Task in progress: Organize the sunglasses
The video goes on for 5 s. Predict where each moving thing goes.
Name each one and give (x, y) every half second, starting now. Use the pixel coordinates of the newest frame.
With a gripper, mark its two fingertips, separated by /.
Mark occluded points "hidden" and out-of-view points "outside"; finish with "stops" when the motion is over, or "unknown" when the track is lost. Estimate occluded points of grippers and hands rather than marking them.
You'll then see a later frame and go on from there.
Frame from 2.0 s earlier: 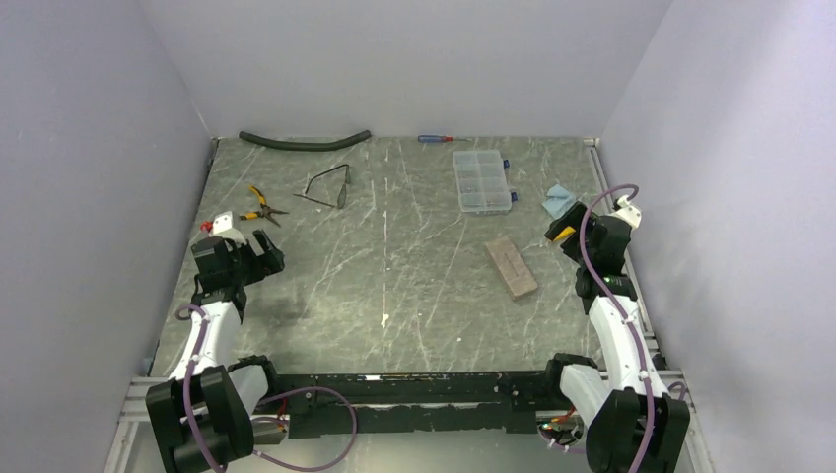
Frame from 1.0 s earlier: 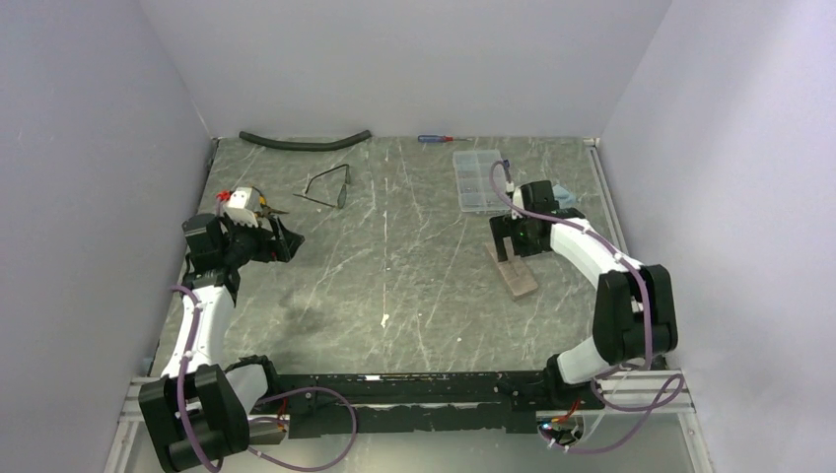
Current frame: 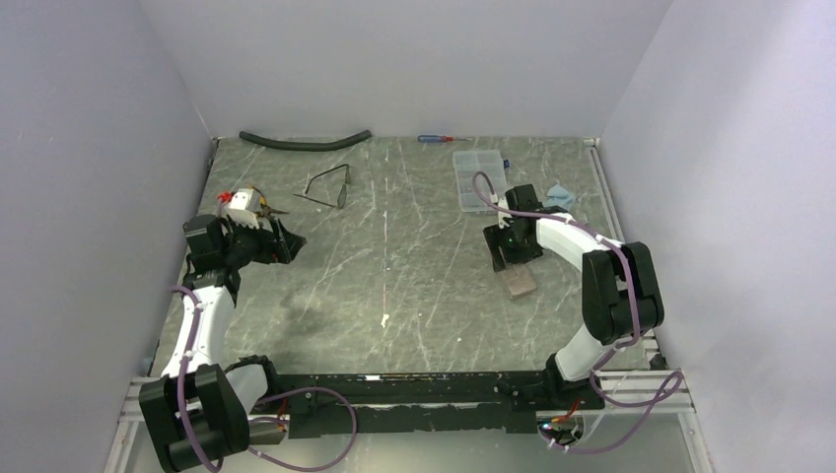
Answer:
brown glasses case with green lining: (511, 267) (450, 195) (406, 188) (400, 190) (398, 191) (398, 190) (398, 189) (401, 188) (400, 187) (409, 186) (407, 190)
robot's left gripper: (277, 235)/(304, 239) (326, 204)/(343, 222) (385, 171)/(388, 200) (399, 175)/(395, 212) (398, 177)/(396, 203) (398, 175)/(396, 204) (399, 175)/(397, 202) (399, 175)/(400, 199) (398, 176)/(400, 200) (399, 182)/(399, 207) (394, 188)/(394, 212)
robot's right gripper: (497, 269)/(520, 262) (446, 205)/(460, 190) (406, 200)/(409, 175) (401, 204)/(402, 177) (399, 205)/(400, 178) (399, 204)/(400, 177) (398, 203)/(401, 176) (401, 201)/(416, 166) (407, 199)/(425, 167) (432, 174)/(455, 151) (429, 193)/(446, 169)

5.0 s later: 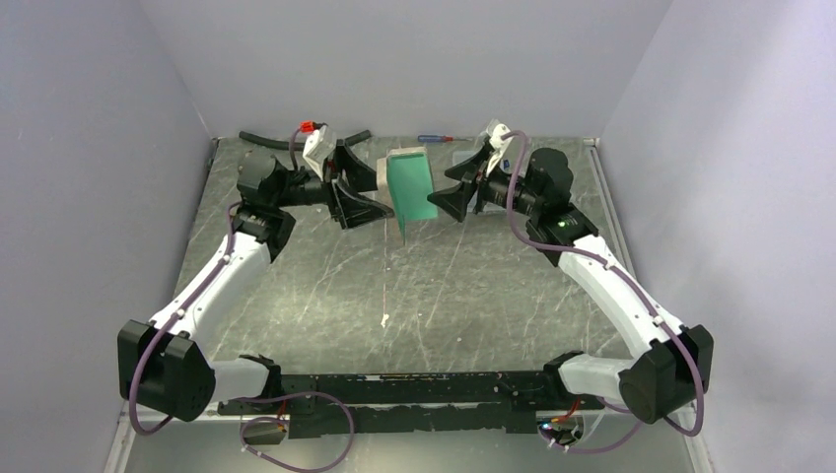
brown glasses case with green lining: (406, 191) (405, 187) (416, 196) (435, 217) (427, 239) (418, 243) stops
robot's left gripper: (394, 187)/(394, 211) (391, 184)/(392, 208) (373, 180)/(377, 211) (333, 193)/(353, 217) stops
robot's right gripper: (428, 195)/(444, 173) (425, 192)/(427, 187) (436, 191)/(438, 189) (459, 203)/(461, 200) (441, 219)/(441, 216) (432, 221)/(432, 218) (428, 228)/(428, 212) (422, 230)/(430, 193) (536, 172)/(547, 172) (556, 208)/(574, 215) (561, 206)/(562, 206)

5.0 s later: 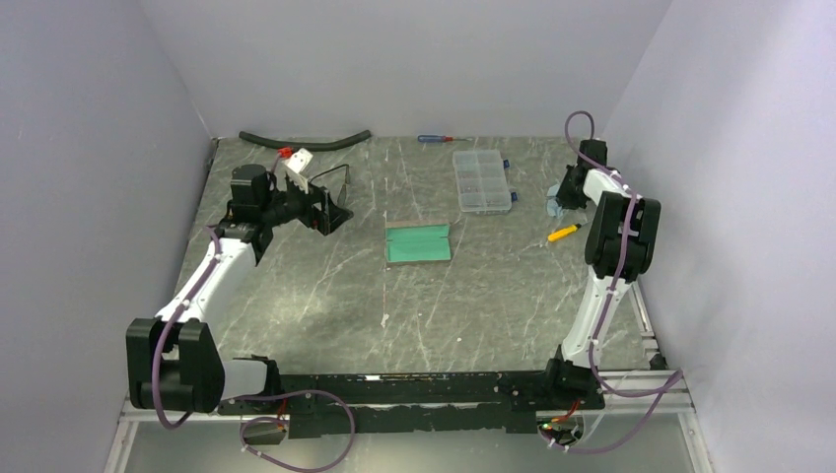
light blue cleaning cloth: (559, 201) (529, 186) (425, 280) (436, 294) (440, 287) stops
robot's left gripper: (330, 195)/(352, 213) (325, 200)/(348, 221) (329, 228)/(347, 256) (353, 261)/(359, 291) (366, 264)/(370, 294) (367, 263)/(371, 294) (368, 262)/(372, 293) (368, 261)/(372, 291) (359, 254)/(368, 284) stops
robot's right gripper: (561, 206)/(563, 206) (529, 180)/(530, 180) (418, 293)/(418, 293) (456, 283)/(468, 281) (450, 295)/(465, 291) (438, 307)/(449, 304) (441, 306)/(450, 303) (432, 306)/(443, 300) (419, 306)/(429, 299) (426, 302)/(437, 296) (439, 292)/(440, 292)

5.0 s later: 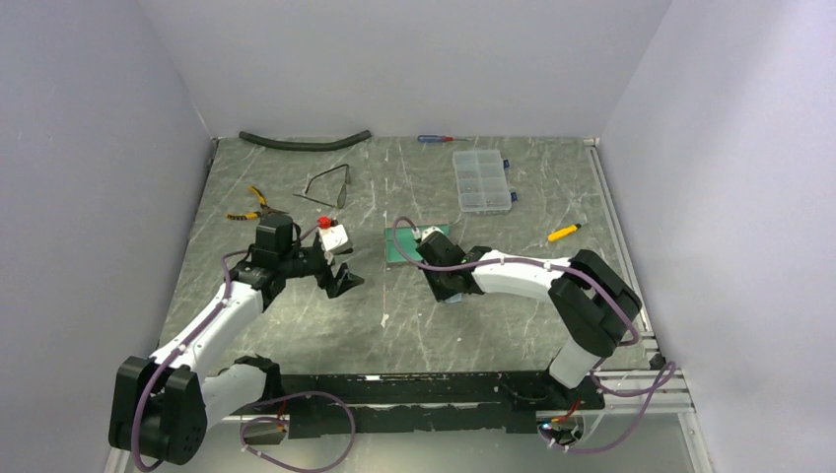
light blue cleaning cloth: (447, 287) (442, 294) (432, 303) (419, 304) (420, 296) (415, 283) (405, 266) (401, 274) (393, 297) (381, 321) (376, 326)
robot's left gripper: (353, 252)/(364, 280) (360, 257)/(367, 287) (395, 280)/(393, 311) (407, 287)/(407, 314) (405, 291)/(406, 292) (394, 277)/(394, 277) (369, 257)/(369, 257) (365, 267)/(365, 267) (362, 300)/(362, 300) (352, 333)/(352, 333) (347, 342)/(347, 342)
robot's right gripper: (439, 292)/(440, 292) (421, 288)/(422, 288) (422, 294)/(422, 293) (420, 283)/(420, 282) (423, 274)/(423, 274) (432, 265)/(432, 264) (421, 249)/(421, 249) (415, 258)/(416, 258) (411, 296)/(412, 296) (402, 310)/(403, 310) (399, 317)/(399, 317)

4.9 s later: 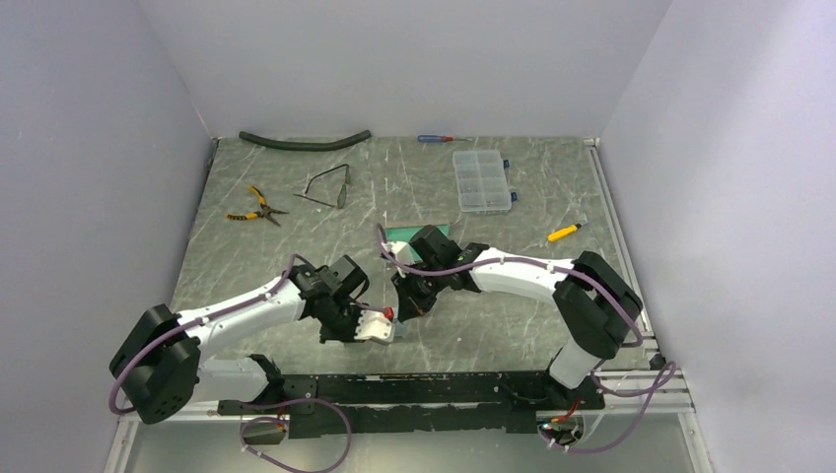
light blue cleaning cloth: (376, 327) (372, 325) (372, 324) (372, 324) (372, 324) (372, 324) (372, 324) (372, 324) (380, 317) (397, 290) (411, 263)
robot's left gripper: (348, 342)/(348, 342) (347, 335)/(347, 335) (348, 333)/(348, 333) (343, 319)/(341, 338) (346, 318)/(343, 339) (348, 334)/(345, 350) (351, 331)/(349, 338) (348, 334)/(348, 334) (350, 324)/(350, 324) (369, 290)/(369, 290) (386, 249)/(386, 249)
robot's right gripper: (400, 318)/(400, 318) (397, 311)/(398, 311) (397, 308)/(397, 308) (399, 301)/(402, 297) (407, 328)/(411, 315) (399, 335)/(402, 322) (397, 338)/(399, 327) (398, 331)/(398, 330) (403, 321)/(403, 321) (422, 282)/(422, 282) (443, 247)/(443, 246)

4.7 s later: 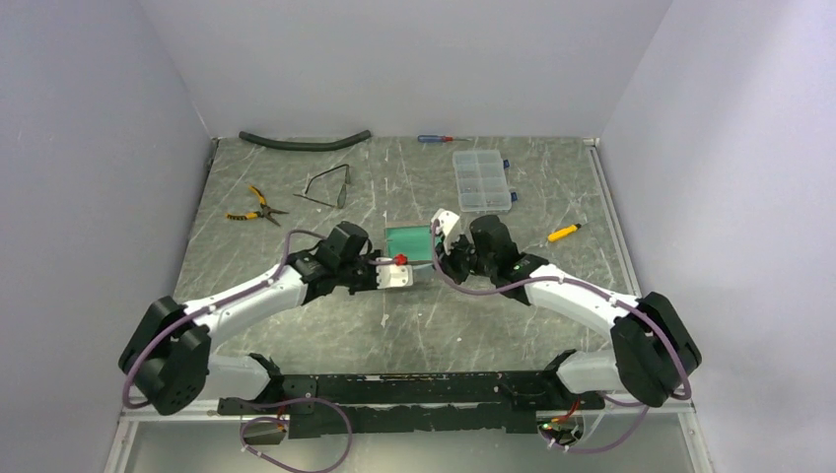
light blue cleaning cloth: (406, 274) (416, 252) (419, 244) (419, 240) (418, 236) (418, 240) (418, 246) stops
robot's left gripper: (379, 275)/(379, 275) (389, 240)/(389, 240) (394, 238)/(394, 238) (395, 246)/(395, 246) (393, 236)/(393, 236) (393, 236)/(393, 236) (393, 251)/(393, 251) (395, 254)/(395, 254) stops
robot's right gripper: (434, 265)/(434, 264) (445, 237)/(445, 236) (446, 234)/(447, 233) (446, 241)/(447, 241) (445, 229)/(446, 228) (445, 225)/(446, 225) (444, 239)/(444, 239) (447, 250)/(447, 250) stops

